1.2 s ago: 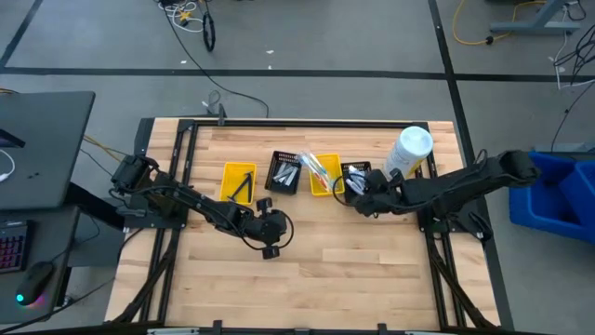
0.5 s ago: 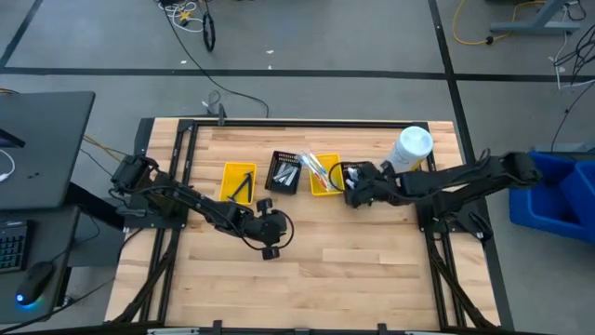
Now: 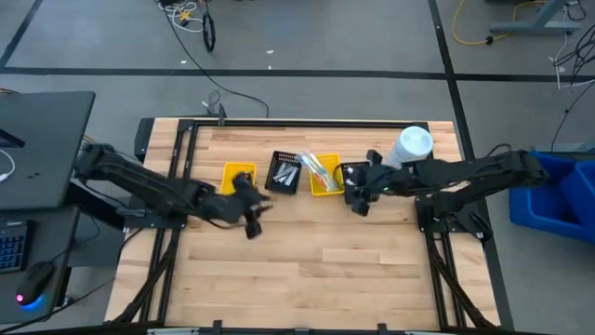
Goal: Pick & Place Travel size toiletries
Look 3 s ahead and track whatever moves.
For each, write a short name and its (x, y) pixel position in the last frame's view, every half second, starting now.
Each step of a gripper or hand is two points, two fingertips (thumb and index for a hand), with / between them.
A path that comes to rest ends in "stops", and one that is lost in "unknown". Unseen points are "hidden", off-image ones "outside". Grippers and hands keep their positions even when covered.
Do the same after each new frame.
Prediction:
human hand: outside outside (5, 286)/(18, 281) (21, 274)/(39, 275) (27, 273)/(42, 276) stops
robot's left gripper: (273, 202)/(275, 209) (242, 190)/(243, 198) (231, 185)/(232, 193) (232, 190)/(232, 197) stops
robot's right gripper: (343, 186)/(345, 179) (369, 191)/(369, 183) (386, 193)/(385, 185) (387, 197)/(387, 188) (381, 205)/(379, 197) (376, 206)/(375, 198) (375, 207)/(374, 200)

